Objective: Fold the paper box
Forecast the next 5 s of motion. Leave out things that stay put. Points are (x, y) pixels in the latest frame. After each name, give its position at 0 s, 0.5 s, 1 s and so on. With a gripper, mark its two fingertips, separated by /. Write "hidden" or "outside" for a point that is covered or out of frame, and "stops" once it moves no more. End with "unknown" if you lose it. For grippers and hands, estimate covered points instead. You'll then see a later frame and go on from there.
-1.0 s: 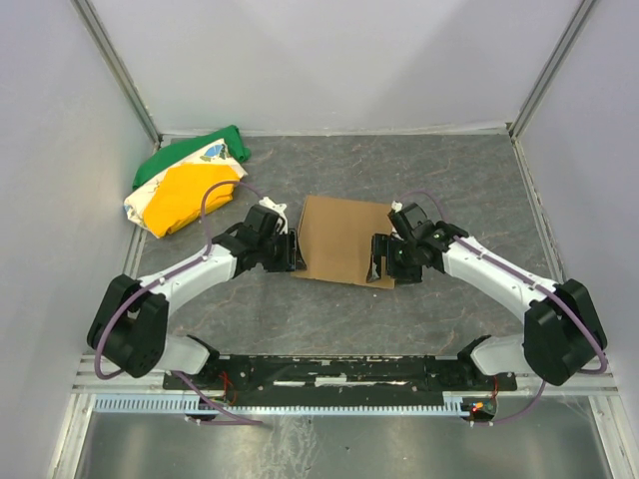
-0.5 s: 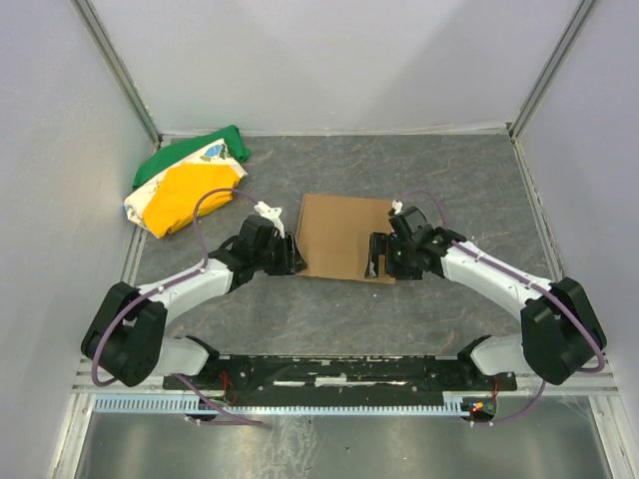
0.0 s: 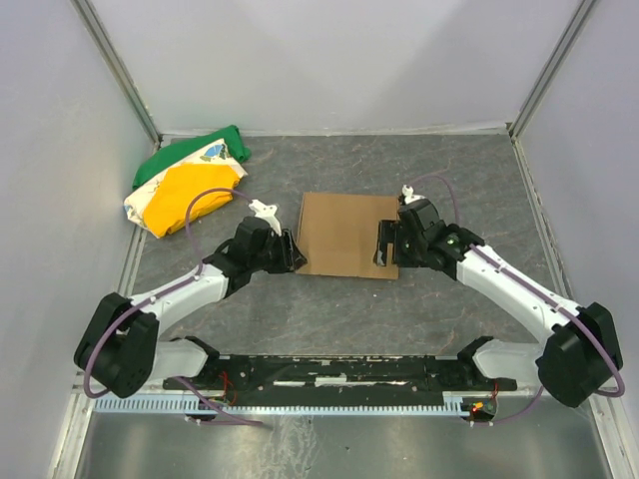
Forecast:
brown cardboard box: (348, 236) (348, 236) (348, 236) (348, 234) (347, 231) (345, 228) (341, 221) (338, 218) (335, 218) (335, 220) (339, 220)
robot's left gripper: (293, 261)/(306, 261) (294, 247)/(300, 247) (306, 265)/(308, 266) (305, 276)/(307, 276) (304, 273)/(307, 273) (313, 259)/(317, 259) (329, 252)/(336, 251) (359, 262)/(366, 260) (361, 257)/(371, 255) (305, 248)/(315, 245) (285, 265)/(292, 264)
robot's right gripper: (375, 258)/(404, 260) (368, 245)/(368, 245) (364, 244)/(364, 244) (362, 245)/(362, 245) (360, 244)/(360, 244) (356, 241)/(356, 241) (351, 237)/(351, 237) stops

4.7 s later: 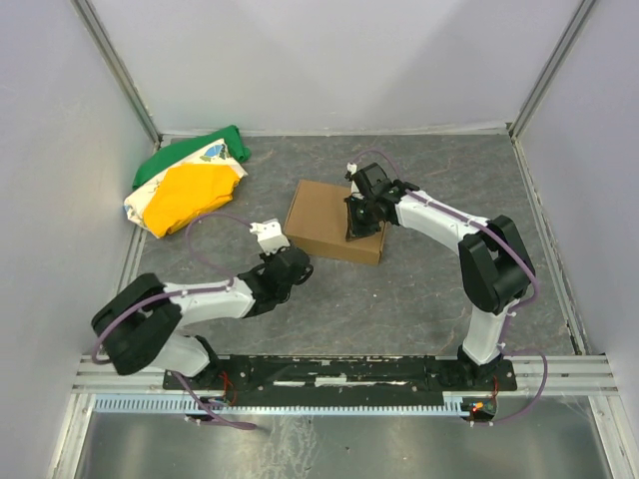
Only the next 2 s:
brown cardboard box: (335, 222) (342, 220) (348, 218) stops
robot's left gripper: (290, 258)/(298, 255) (289, 258)/(295, 256) (294, 250)/(305, 246) (261, 235)/(295, 226) (210, 243)/(247, 236)
robot's right gripper: (348, 238)/(348, 238) (348, 239)/(348, 239) (348, 239)/(348, 239) (354, 225)/(387, 221) (409, 233)/(447, 232)

